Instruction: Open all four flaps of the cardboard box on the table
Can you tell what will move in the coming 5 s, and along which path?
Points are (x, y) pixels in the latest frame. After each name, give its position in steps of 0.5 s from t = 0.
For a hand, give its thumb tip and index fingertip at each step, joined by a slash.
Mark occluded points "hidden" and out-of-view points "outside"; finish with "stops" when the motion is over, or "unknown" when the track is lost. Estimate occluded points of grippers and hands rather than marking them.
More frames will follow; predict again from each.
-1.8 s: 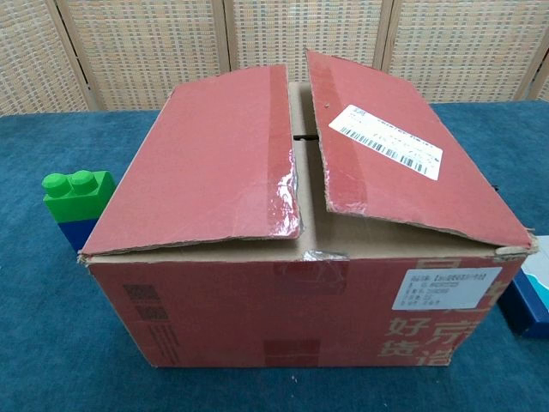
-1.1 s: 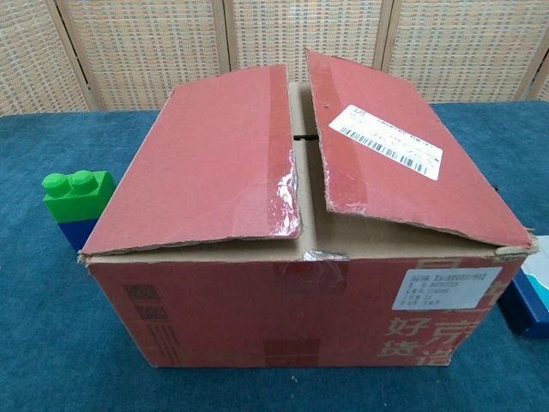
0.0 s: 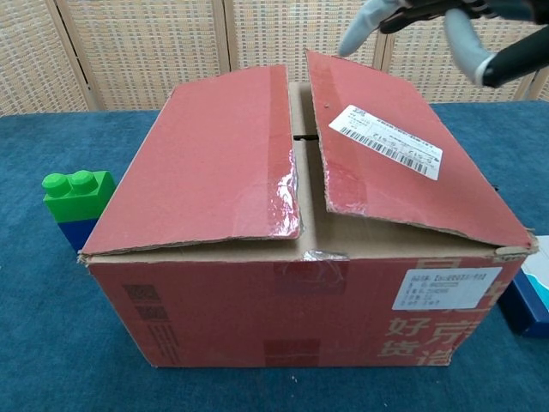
red cardboard box: (304, 220) (304, 220) (304, 220) (307, 218) (317, 217) (330, 216) (333, 216) (329, 219) stops
right robot hand: (454, 13)/(343, 53) (386, 53)/(297, 95) (376, 73)/(307, 122) (386, 61)/(326, 117) (422, 24)/(358, 90) (477, 3)/(404, 41) outside outside outside outside outside

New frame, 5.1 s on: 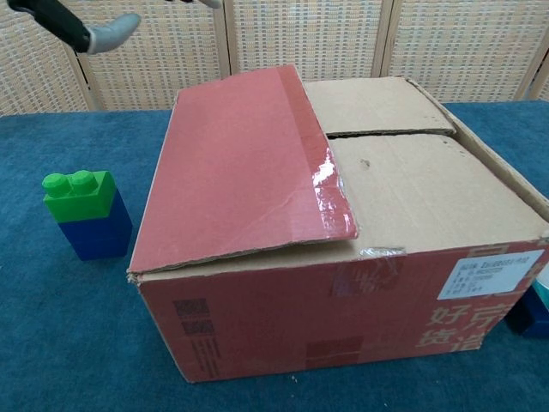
red cardboard box: (326, 221) (326, 221) (326, 221) (326, 221) (326, 221) (325, 219) (324, 217) (317, 215) (296, 209) (293, 221) (293, 221)
left robot hand: (136, 18)/(218, 4) (251, 8)/(313, 68) (312, 57)/(355, 119) (314, 71)/(339, 134) (304, 81)/(325, 141) (284, 39)/(307, 98) (243, 6)/(264, 47) (164, 0)/(189, 12) outside (0, 0)/(21, 9) (69, 46)/(107, 0)

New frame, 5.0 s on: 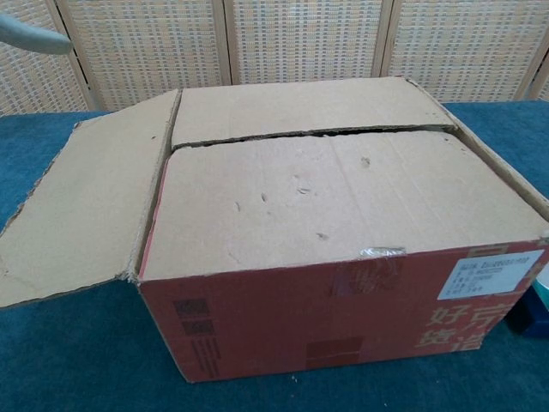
red cardboard box: (293, 221) (293, 221) (293, 221) (293, 221) (293, 221) (293, 210) (293, 197) (293, 200) (293, 215) (293, 221) (293, 221)
left robot hand: (69, 46)/(107, 0) (144, 101)/(178, 32) (181, 133)/(210, 62) (202, 149)/(225, 77) (203, 128)/(221, 50) (194, 76)/(211, 15) (187, 21)/(208, 0) (189, 5)/(215, 0) (188, 15)/(218, 0) (187, 14)/(206, 0) (180, 23)/(189, 42)

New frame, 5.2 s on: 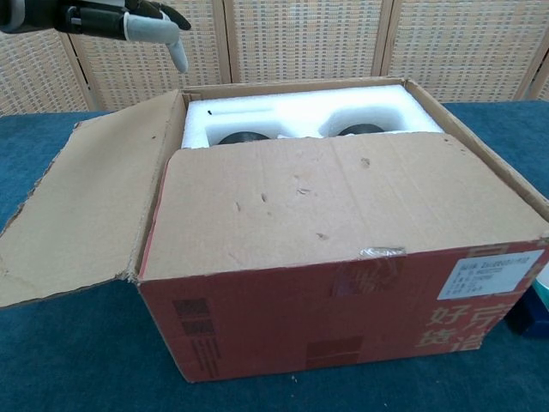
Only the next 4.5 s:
red cardboard box: (293, 221) (293, 221) (293, 221) (294, 221) (297, 215) (300, 196) (293, 185) (295, 240) (302, 254) (304, 254)
left robot hand: (176, 33)/(184, 70) (202, 86)/(206, 118) (225, 120)/(225, 148) (237, 123)/(234, 153) (221, 57)/(232, 99) (210, 0)/(245, 43) (203, 0)/(262, 57) (193, 43)/(266, 164) (149, 36)/(220, 129) (28, 6)/(69, 31)

